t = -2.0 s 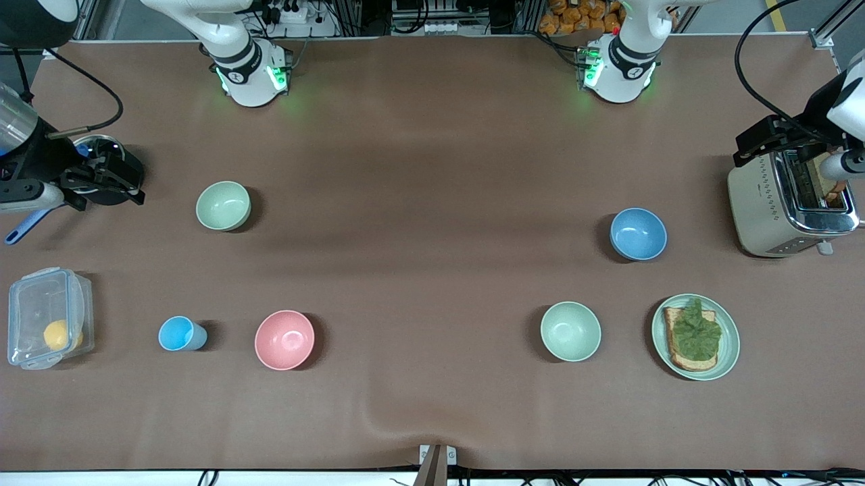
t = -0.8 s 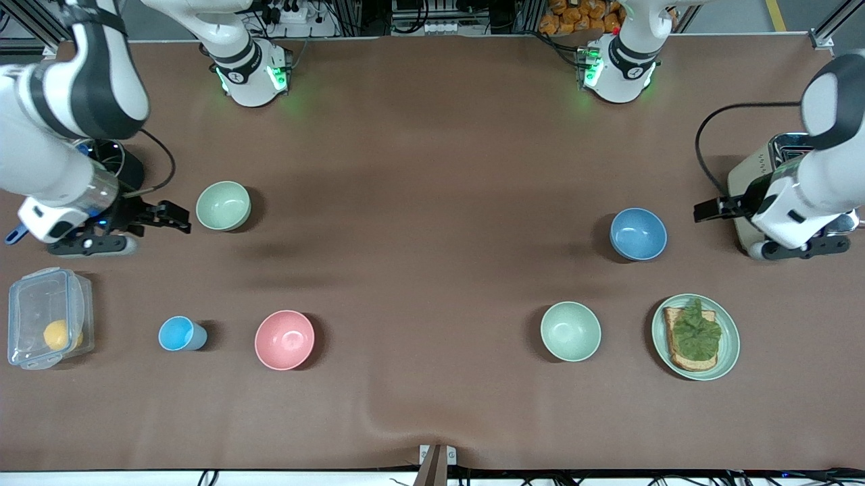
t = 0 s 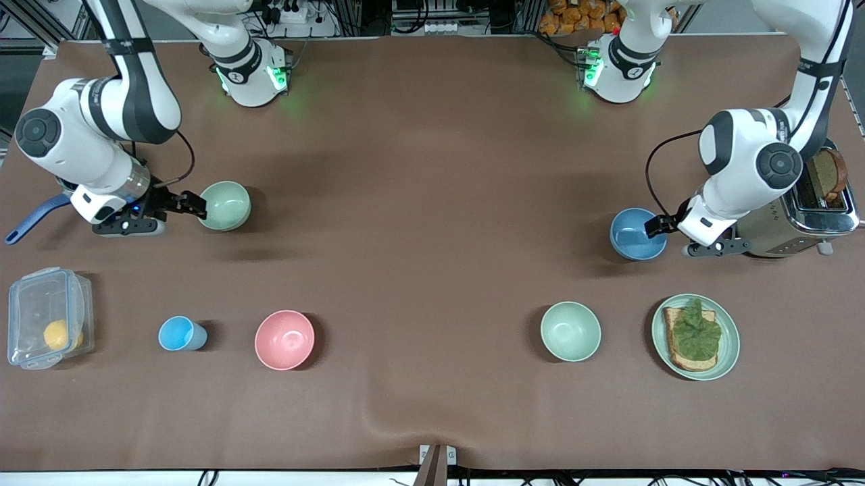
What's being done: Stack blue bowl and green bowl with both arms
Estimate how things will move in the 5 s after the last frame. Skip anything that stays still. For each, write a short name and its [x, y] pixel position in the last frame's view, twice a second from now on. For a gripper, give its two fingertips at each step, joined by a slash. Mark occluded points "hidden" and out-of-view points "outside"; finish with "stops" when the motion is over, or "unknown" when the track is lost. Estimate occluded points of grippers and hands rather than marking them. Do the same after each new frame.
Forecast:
green bowl: [223, 207] [223, 207] [223, 207] [223, 207] [225, 207] [236, 210] [256, 216] [279, 221] [362, 217] [418, 217] [443, 221]
blue bowl: [638, 235] [638, 235] [634, 235] [637, 240] [647, 239] [653, 232] [647, 227] [642, 223] [635, 220] [629, 221] [615, 223]
robot's left gripper: [651, 236]/[687, 232] [645, 237]/[676, 233] [651, 236]/[664, 235] [658, 238]/[659, 238] [680, 240]/[682, 239] [681, 229]/[683, 228] [681, 227]/[684, 227] [675, 220]/[678, 220] [668, 217]/[671, 217] [660, 218]/[663, 218] [645, 220]/[648, 219]
robot's right gripper: [165, 218]/[202, 216] [156, 209]/[190, 206] [164, 208]/[195, 204] [184, 211]/[210, 208] [196, 213]/[211, 211] [206, 213]/[207, 213] [205, 215]/[207, 215] [252, 216]/[253, 217] [338, 208]/[339, 208] [396, 206]/[397, 207] [422, 209]/[423, 210]

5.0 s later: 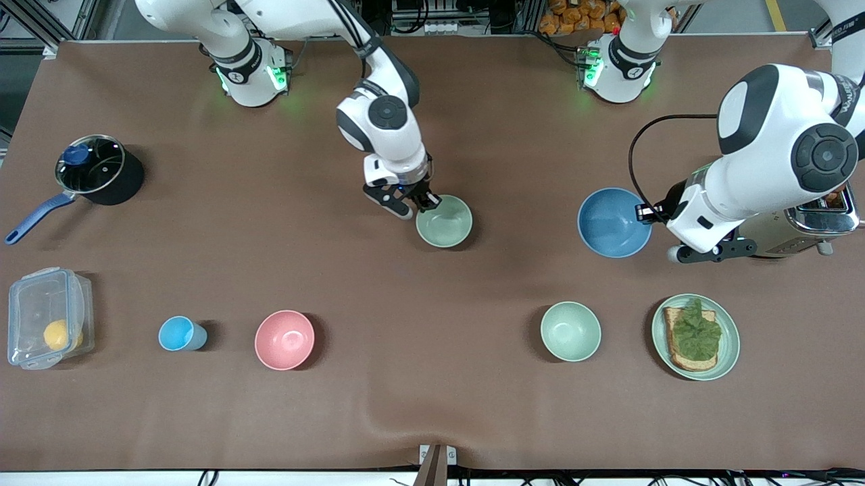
blue bowl: [615, 223] [612, 221] [606, 221] [600, 220] [593, 218] [568, 215] [541, 213] [508, 221] [483, 225] [473, 224] [459, 217]
robot's left gripper: [645, 220]/[648, 219] [643, 218]/[645, 218] [638, 218]/[640, 217] [637, 218]/[639, 218] [624, 215]/[626, 215] [602, 211]/[605, 211] [569, 210]/[571, 209] [532, 215]/[534, 215] [508, 218]/[510, 217] [500, 219]/[502, 218] [485, 211]/[487, 210]
robot's right gripper: [422, 209]/[423, 210] [435, 210]/[436, 211] [428, 206]/[442, 216] [421, 203]/[446, 222] [409, 216]/[429, 241] [409, 220]/[423, 249] [422, 226]/[434, 255] [420, 225]/[432, 254] stops

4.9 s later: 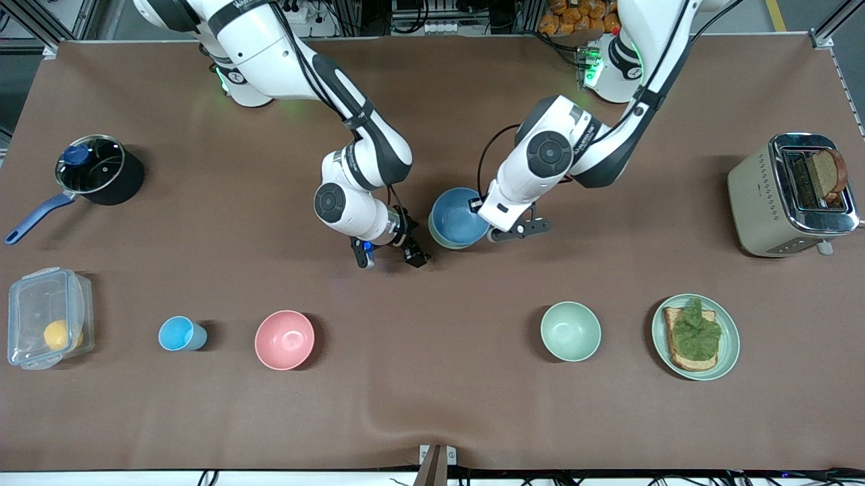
robot's left gripper: [487, 212]/[489, 211] [484, 211]/[486, 211] [480, 209]/[482, 209] [481, 212]/[483, 211] [481, 217]/[483, 217] [472, 222]/[489, 219] [496, 235]/[533, 225] [593, 233]/[638, 220] [663, 223]/[712, 211] [692, 198]/[746, 188] [704, 185]/[758, 176]
robot's right gripper: [416, 227]/[427, 257] [416, 226]/[427, 256] [416, 226]/[427, 256] [416, 226]/[427, 255] [415, 226]/[427, 256] [415, 226]/[427, 256] [407, 227]/[419, 257] [351, 225]/[367, 256] [319, 221]/[338, 253] [281, 219]/[304, 250] [199, 220]/[228, 246]

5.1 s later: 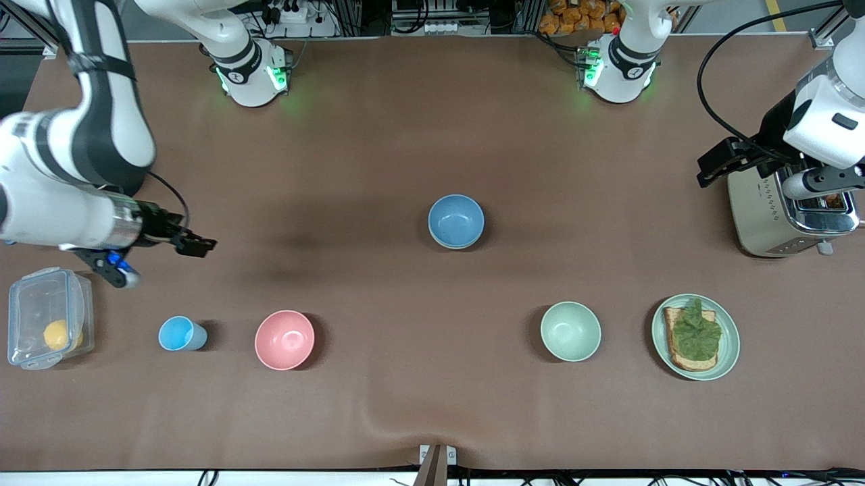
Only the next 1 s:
robot's right gripper: [181, 220]/[212, 244] [138, 208]/[178, 224] [110, 199]/[156, 207]

